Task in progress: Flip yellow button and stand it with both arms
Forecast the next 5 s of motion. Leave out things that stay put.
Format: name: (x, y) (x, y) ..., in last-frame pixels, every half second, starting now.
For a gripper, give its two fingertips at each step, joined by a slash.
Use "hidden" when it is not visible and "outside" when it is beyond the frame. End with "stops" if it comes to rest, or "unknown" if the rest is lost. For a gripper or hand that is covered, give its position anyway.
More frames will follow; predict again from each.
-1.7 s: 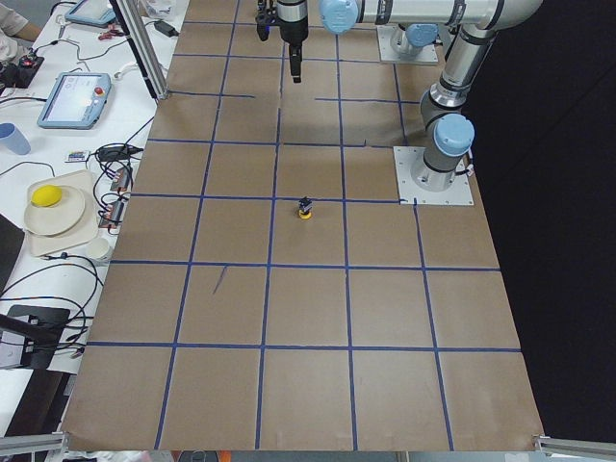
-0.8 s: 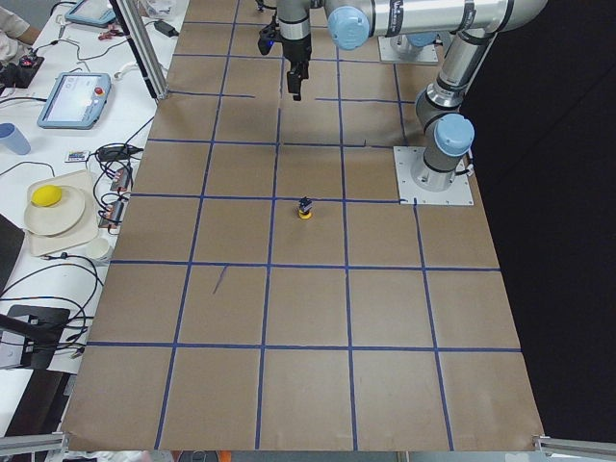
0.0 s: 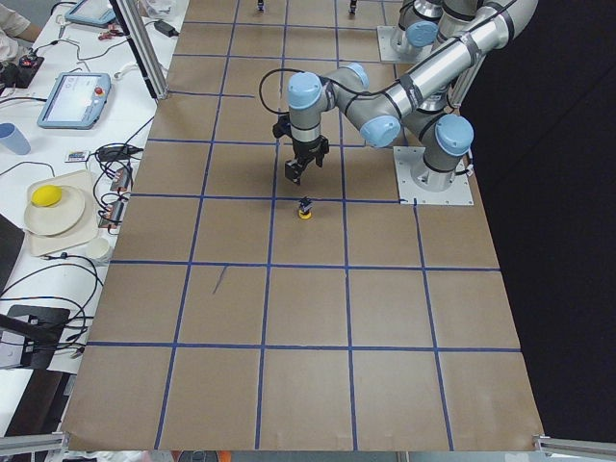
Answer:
yellow button with black body: (305, 208) (305, 208) (305, 208) (305, 208) (304, 201) (303, 193) hidden hidden hidden hidden hidden
robot's left gripper: (299, 184)/(319, 168) (297, 206)/(319, 192) (298, 212)/(319, 199) (298, 215)/(317, 202) (300, 214)/(311, 207) (300, 204)/(309, 198) (307, 156)/(315, 148) (312, 85)/(318, 75) (308, 14)/(313, 2) outside outside

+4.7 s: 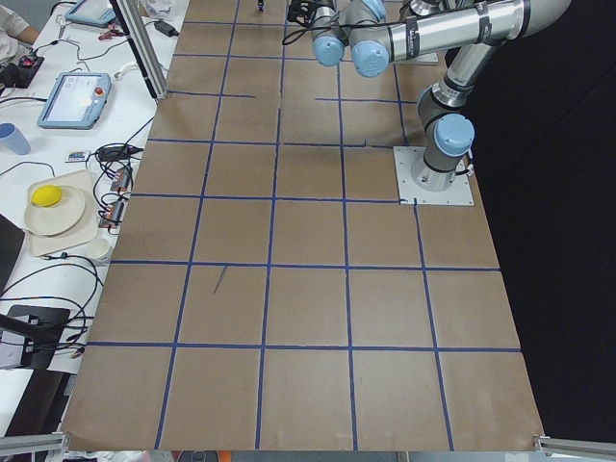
robot's left gripper: outside outside outside outside outside outside outside outside outside (314, 12)/outside (316, 45)/(321, 14)

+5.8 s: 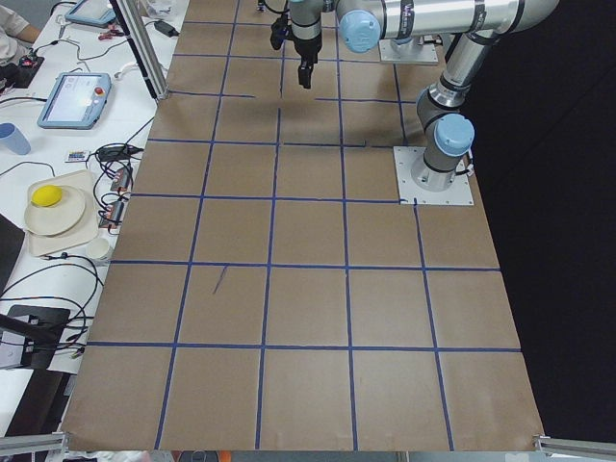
robot's left gripper: (307, 89)/(313, 67) (305, 87)/(308, 67) (303, 85)/(306, 67) (304, 88)/(306, 69) (303, 87)/(303, 68) (301, 83)/(299, 63) (299, 77)/(298, 56) stops
robot's right gripper: outside outside outside outside (299, 0)/outside (300, 2)/outside (300, 7)/(294, 3) outside outside outside outside

